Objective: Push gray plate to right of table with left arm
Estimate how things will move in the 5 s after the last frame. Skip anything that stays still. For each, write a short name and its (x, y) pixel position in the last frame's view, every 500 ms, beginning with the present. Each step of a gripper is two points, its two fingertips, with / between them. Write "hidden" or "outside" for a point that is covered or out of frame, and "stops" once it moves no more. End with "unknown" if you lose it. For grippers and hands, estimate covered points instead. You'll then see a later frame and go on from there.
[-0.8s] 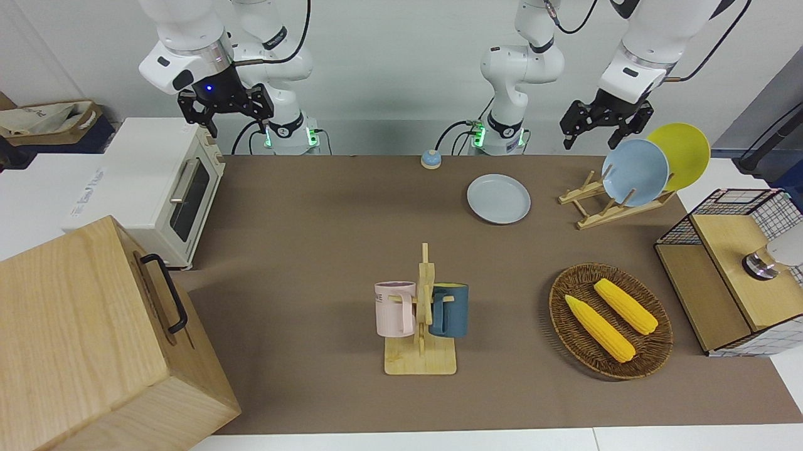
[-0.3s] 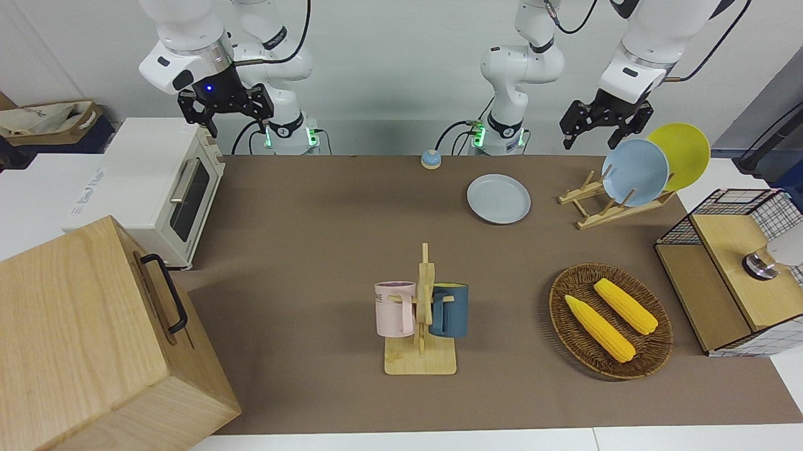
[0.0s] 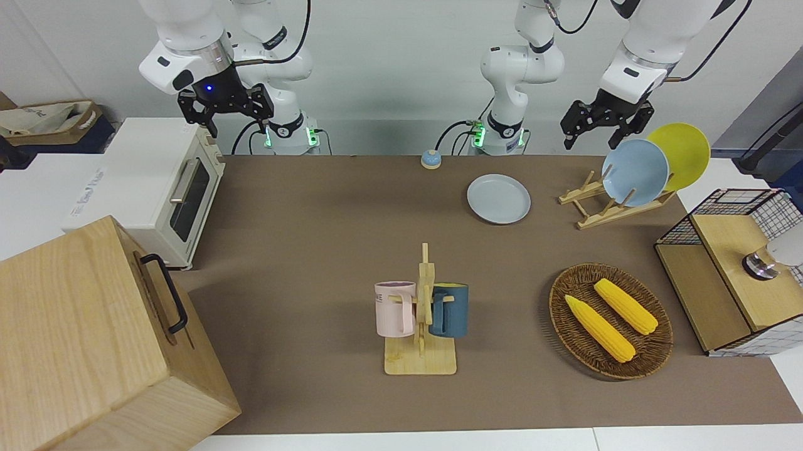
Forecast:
right gripper: (567, 148)/(611, 148) (566, 150)/(610, 149) (550, 160)/(590, 159) (533, 173)/(568, 172) (527, 186)/(560, 185) (523, 196)/(556, 195) (521, 203)/(552, 202) (522, 208)/(542, 208) (525, 209)/(534, 209) stops

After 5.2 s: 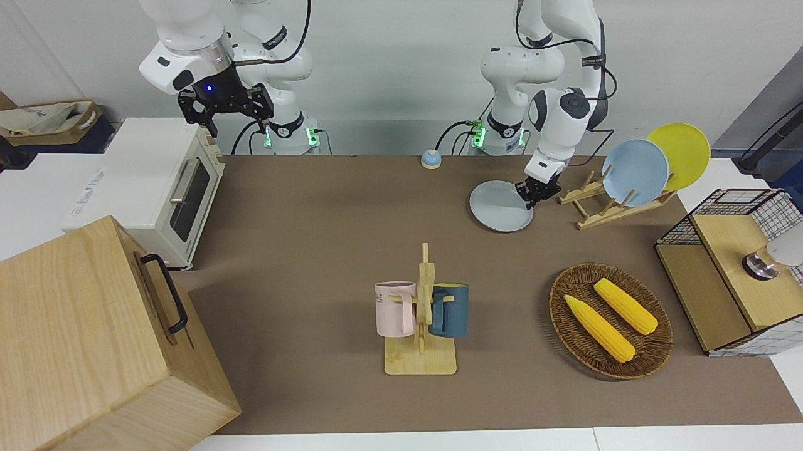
gray plate: (501, 205) (464, 212) (448, 214) (389, 215) (369, 219) stops
right gripper: (527, 209)/(531, 209) (489, 210)/(493, 210) (474, 210)/(478, 210) (414, 208)/(417, 208) (394, 212)/(398, 212) (389, 212)/(393, 212) (380, 213)/(406, 205) (404, 212)/(437, 205) (451, 197)/(487, 192) (502, 179)/(541, 176) (546, 163)/(587, 162)

